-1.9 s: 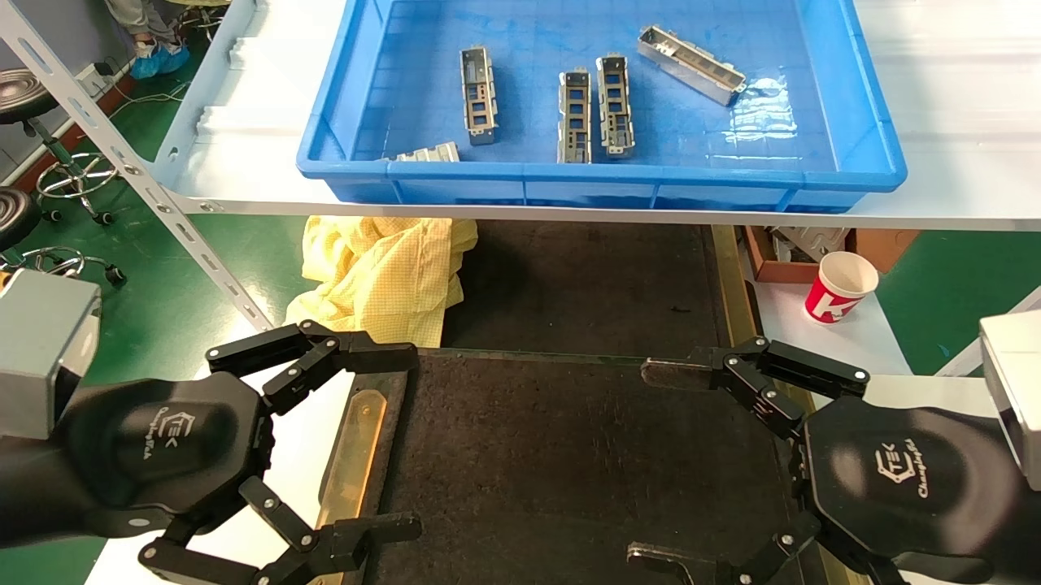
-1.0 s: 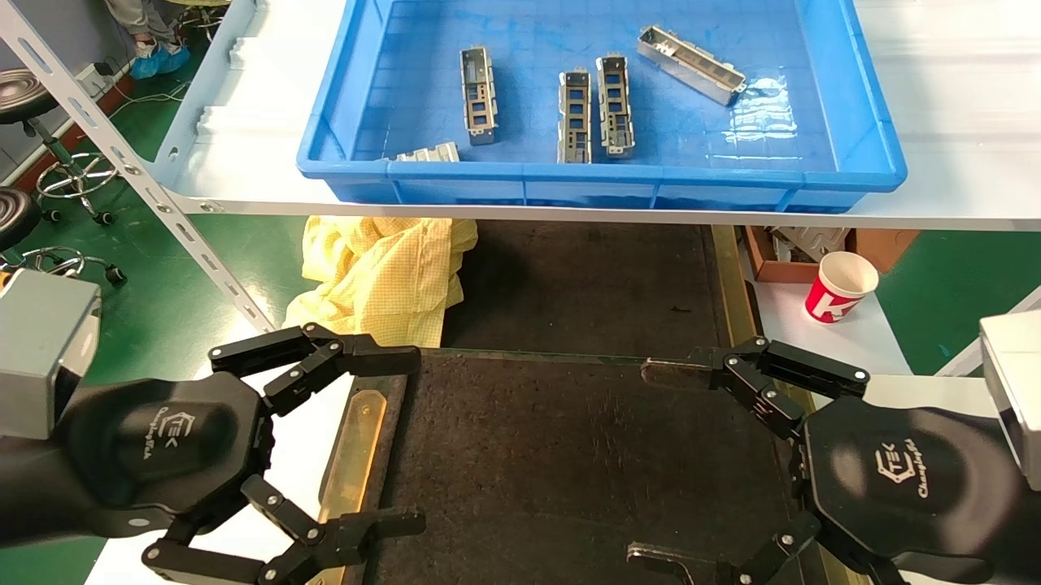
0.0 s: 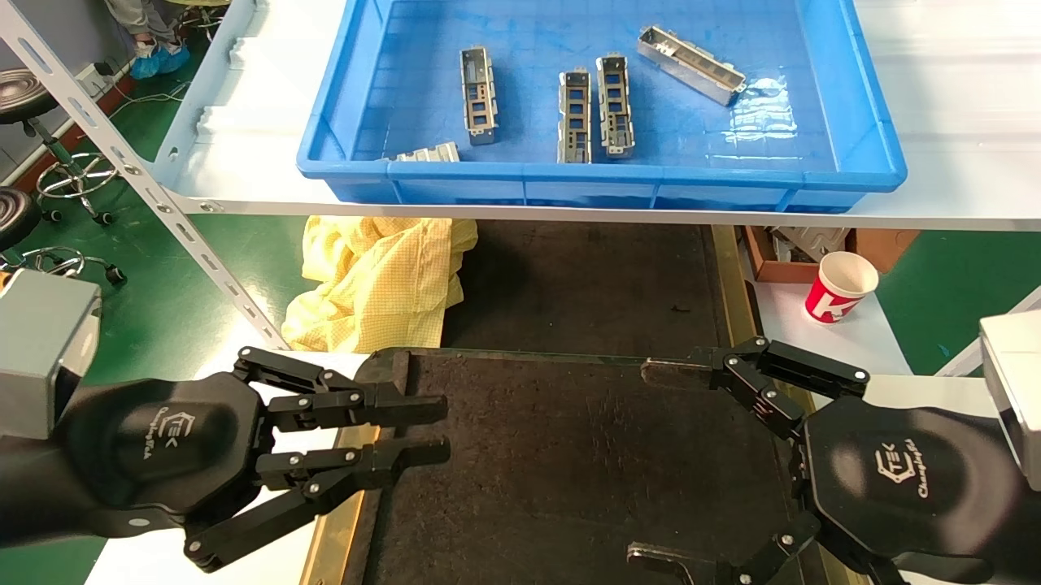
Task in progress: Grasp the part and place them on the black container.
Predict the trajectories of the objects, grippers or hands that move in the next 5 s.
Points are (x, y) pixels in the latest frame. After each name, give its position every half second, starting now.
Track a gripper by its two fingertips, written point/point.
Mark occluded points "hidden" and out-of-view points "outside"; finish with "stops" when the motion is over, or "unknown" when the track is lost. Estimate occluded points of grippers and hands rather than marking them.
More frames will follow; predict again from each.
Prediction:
robot's left gripper: (399, 442)/(399, 396) (402, 424)/(402, 413) (402, 422)/(402, 415) (402, 422)/(402, 415) (401, 431)/(401, 407) (394, 458)/(394, 383) (379, 485)/(382, 364) (372, 494)/(377, 358) stops
robot's right gripper: (659, 526)/(665, 384) (659, 526)/(665, 384) (660, 487)/(668, 347) (670, 204)/(694, 116) (650, 74)/(688, 37) (640, 56)/(689, 33) (611, 71)/(663, 52) (594, 91)/(643, 74) (603, 103)/(642, 91) (609, 99)/(629, 93) (625, 83)/(630, 81)

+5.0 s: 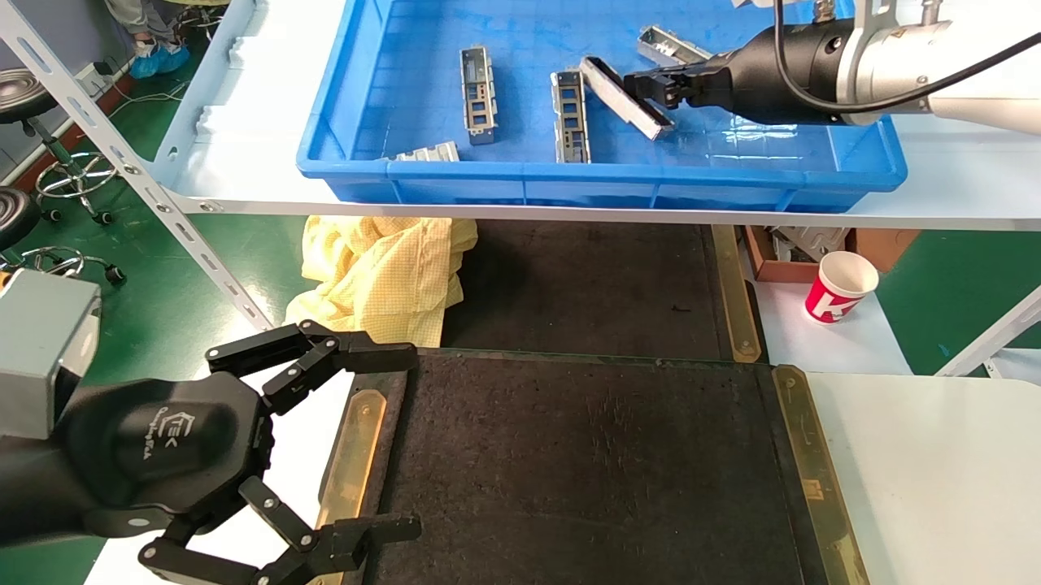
slotted gray metal part: (626, 98) (633, 98) (632, 89) (634, 62) (621, 61) (609, 145) (587, 258) (560, 357) (523, 385) (487, 413) (456, 436)
robot's right gripper: (625, 83)/(630, 81) (632, 82)/(635, 81) (631, 78)/(633, 77) (633, 43)/(635, 42) (620, 35)/(623, 34) (607, 116)/(609, 114) (590, 220)/(592, 217) (557, 341)/(558, 337) (511, 403)/(512, 400) (470, 424)/(471, 420) (446, 421)/(447, 418)

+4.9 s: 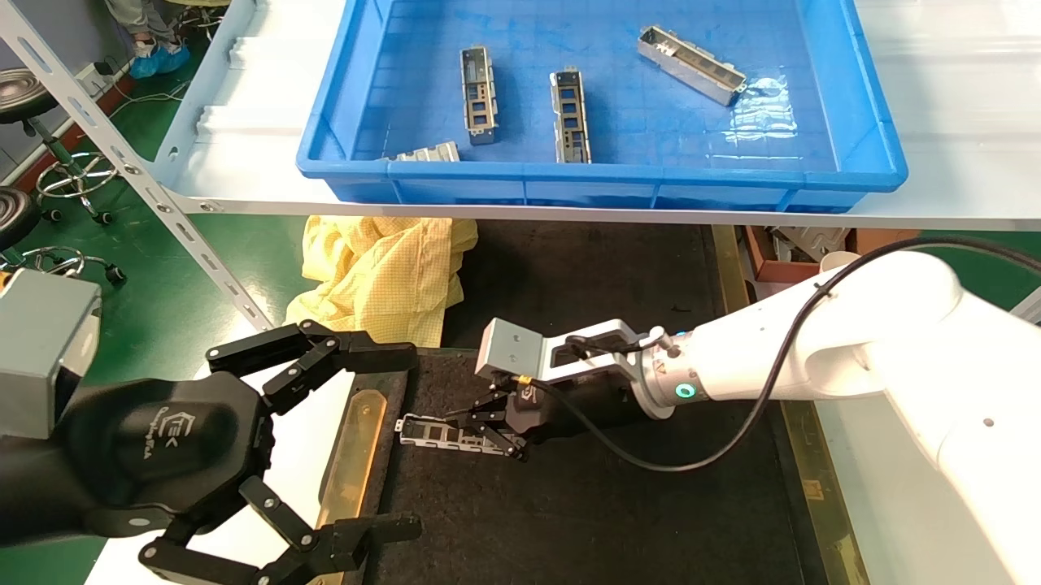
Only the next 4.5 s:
robot's right gripper: (450, 421)/(451, 418) (440, 422)/(441, 419) (435, 430)/(436, 426) (435, 424)/(437, 418) (443, 423)/(449, 398) (452, 434)/(465, 378) (447, 446)/(467, 374) (474, 442)/(497, 360) (540, 447)/(560, 351) (598, 473)/(612, 358)

